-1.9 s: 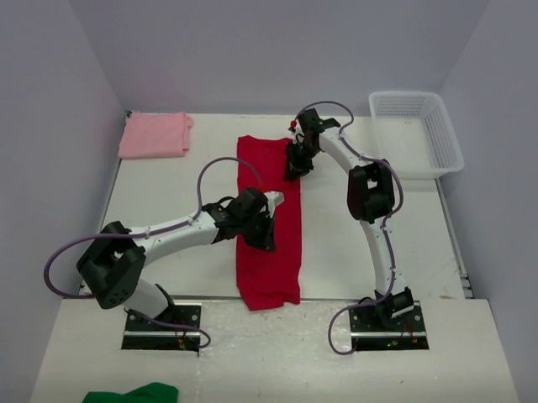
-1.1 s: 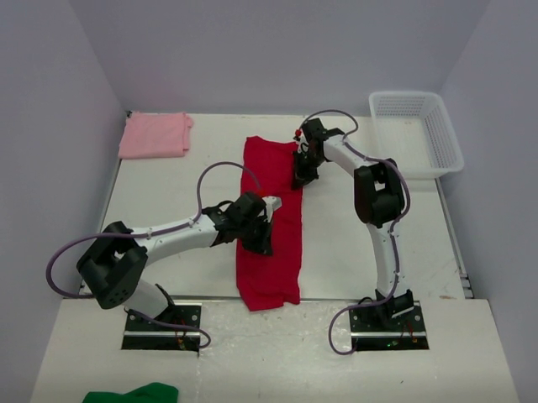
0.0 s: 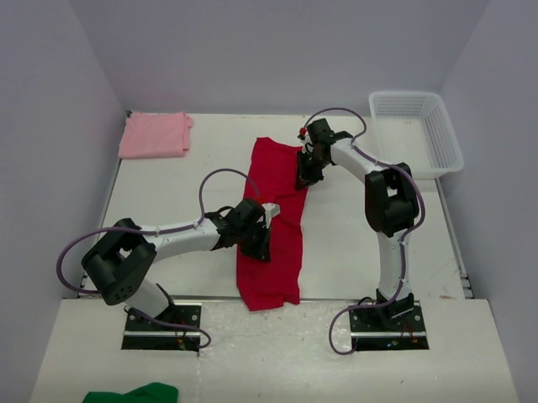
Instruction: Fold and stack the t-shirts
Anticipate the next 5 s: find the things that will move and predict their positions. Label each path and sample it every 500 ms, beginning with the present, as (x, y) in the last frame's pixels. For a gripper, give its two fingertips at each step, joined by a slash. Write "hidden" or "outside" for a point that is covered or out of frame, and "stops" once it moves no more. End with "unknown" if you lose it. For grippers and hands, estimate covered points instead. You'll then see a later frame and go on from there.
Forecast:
robot's left gripper: (270, 260)/(270, 260) (267, 264)/(267, 264) (267, 263)/(267, 263) (275, 260)/(275, 260) (273, 262)/(273, 262) (273, 242)/(273, 242) (284, 188)/(285, 189) (291, 179)/(298, 182) (290, 175)/(297, 179) (292, 174)/(299, 179) (295, 179)/(298, 182)
robot's right gripper: (297, 189)/(297, 189) (298, 197)/(298, 197) (289, 203)/(296, 203) (299, 186)/(299, 186) (303, 190)/(303, 190) (303, 175)/(303, 175) (315, 152)/(320, 152) (338, 191)/(343, 191) (345, 212)/(350, 212) (344, 217)/(349, 217) (343, 219)/(348, 219)

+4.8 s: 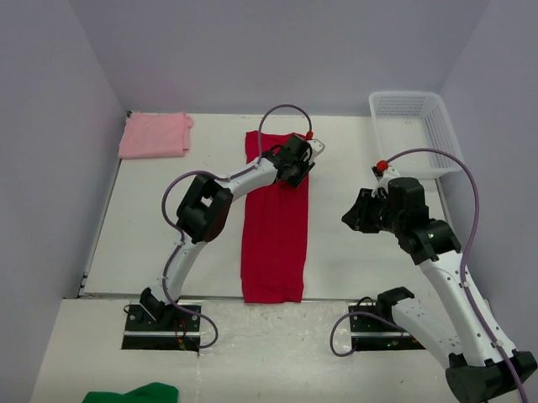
red t-shirt: (275, 217) (275, 217) (275, 217) (275, 217) (275, 217) (275, 217) (275, 217) (279, 212) (276, 202) (275, 197) (274, 197)
robot's left gripper: (293, 177)/(299, 182) (297, 179)/(297, 179) (295, 184)/(295, 184) (292, 183)/(295, 186) (290, 174)/(296, 178) (273, 200)/(273, 200) (279, 230)/(279, 230) (286, 226)/(286, 226) (279, 210)/(279, 210) (285, 209)/(285, 209) (263, 229)/(263, 229)
robot's right gripper: (344, 217)/(349, 217) (342, 222)/(347, 222) (341, 223)/(346, 223) (341, 223)/(346, 223) (341, 224)/(346, 224) (314, 251)/(314, 251) (302, 264)/(302, 264) (305, 262)/(305, 262) (306, 262)/(311, 261) (299, 263)/(299, 263) (298, 270)/(298, 270)

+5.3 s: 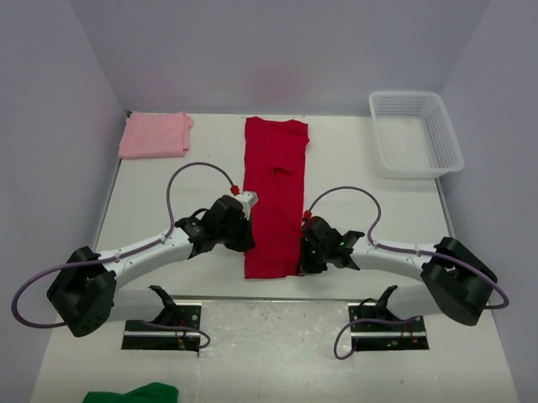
red t-shirt: (274, 197) (273, 198) (273, 200) (274, 203) (274, 205) stops
robot's left gripper: (254, 245)/(254, 245) (253, 258)/(253, 258) (245, 272)/(245, 272) (247, 279)/(247, 279) (247, 280)/(247, 280) (245, 282)/(245, 282) (242, 277)/(246, 278) (236, 276)/(241, 277) (233, 279)/(238, 279) (230, 280)/(235, 281) (229, 284)/(241, 285)
robot's right gripper: (297, 272)/(297, 272) (290, 281)/(290, 281) (301, 282)/(301, 282) (300, 270)/(300, 270) (297, 275)/(297, 275) (312, 280)/(312, 280) (303, 278)/(316, 279) (297, 285)/(305, 286) (291, 287)/(299, 288) (294, 288)/(294, 288) (295, 288)/(295, 288)

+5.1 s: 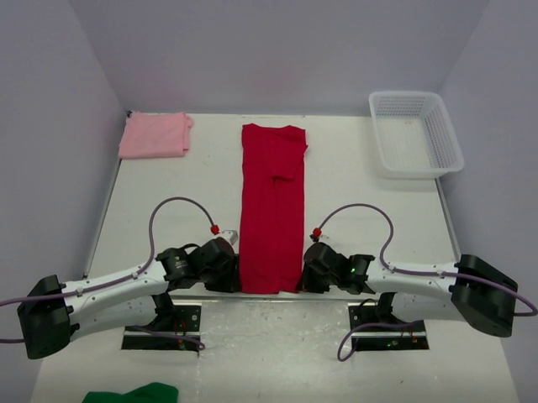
red t-shirt: (272, 209) (272, 209) (273, 210) (273, 212) (272, 216) (272, 200) (273, 192) (273, 190) (273, 187) (274, 183) (274, 181)
robot's left gripper: (230, 287)/(241, 288) (237, 287)/(248, 288) (242, 288)/(242, 288) (242, 287)/(242, 287) (241, 295)/(241, 295) (243, 239)/(243, 239) (249, 198)/(249, 198) (247, 190)/(247, 190) (246, 193)/(246, 193) (240, 175)/(248, 175) (273, 179)/(273, 179)
robot's right gripper: (297, 288)/(297, 288) (298, 289)/(298, 289) (299, 289)/(299, 289) (303, 287)/(303, 287) (304, 295)/(304, 295) (308, 243)/(308, 243) (300, 200)/(300, 200) (302, 194)/(302, 194) (300, 189)/(300, 189) (301, 176)/(303, 176) (318, 173)/(318, 173)

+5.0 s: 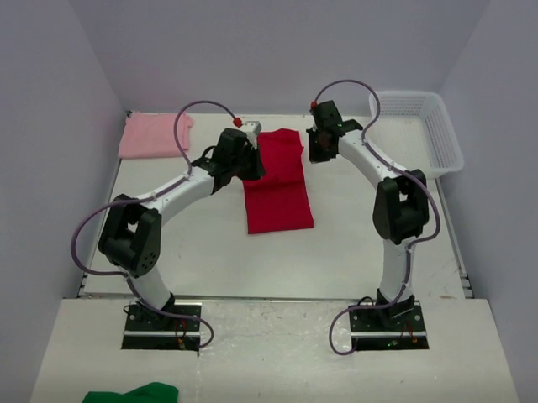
red t-shirt: (274, 181) (274, 181) (274, 181) (274, 181) (274, 181) (274, 181) (265, 196) (264, 209) (262, 214) stops
robot's left gripper: (265, 173)/(265, 173) (284, 196)/(284, 196) (263, 163)/(263, 163) (253, 162)/(253, 162) (262, 201)/(262, 201) (261, 210)/(261, 210) (249, 224)/(249, 224) (244, 240)/(244, 240) (240, 246)/(240, 246) stops
robot's right gripper: (313, 162)/(314, 162) (327, 197)/(327, 197) (309, 207)/(309, 207) (298, 208)/(298, 208) (293, 203)/(293, 203) (296, 211)/(296, 211) (292, 224)/(292, 224) (288, 249)/(288, 249) (290, 243)/(300, 241) (299, 271)/(309, 270) (291, 268)/(300, 268)

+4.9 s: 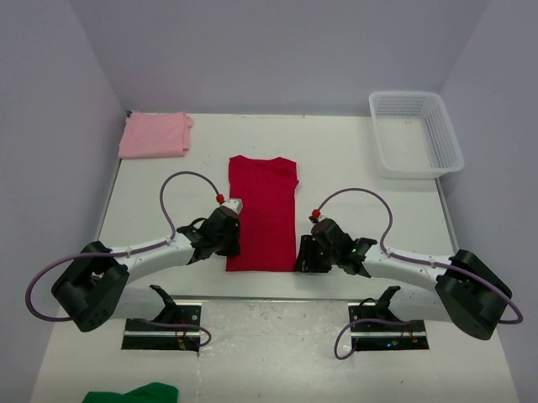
red t-shirt: (262, 214) (262, 214) (262, 214) (262, 214) (263, 216) (264, 217) (264, 217) (264, 223) (267, 235) (268, 238) (269, 240)
robot's left gripper: (239, 248)/(239, 248) (240, 249)/(240, 249) (240, 249)/(240, 249) (234, 238)/(241, 238) (222, 265)/(239, 263) (222, 273)/(237, 271) (232, 273)/(232, 273) (230, 279)/(230, 279) (231, 288)/(231, 288) stops
robot's right gripper: (294, 269)/(303, 269) (290, 268)/(294, 268) (287, 268)/(287, 268) (290, 269)/(290, 269) (294, 270)/(294, 270) (295, 272)/(295, 272) (294, 273)/(294, 273) (292, 280)/(292, 280) (300, 294)/(300, 294) (303, 295)/(303, 295) (304, 297)/(304, 297)

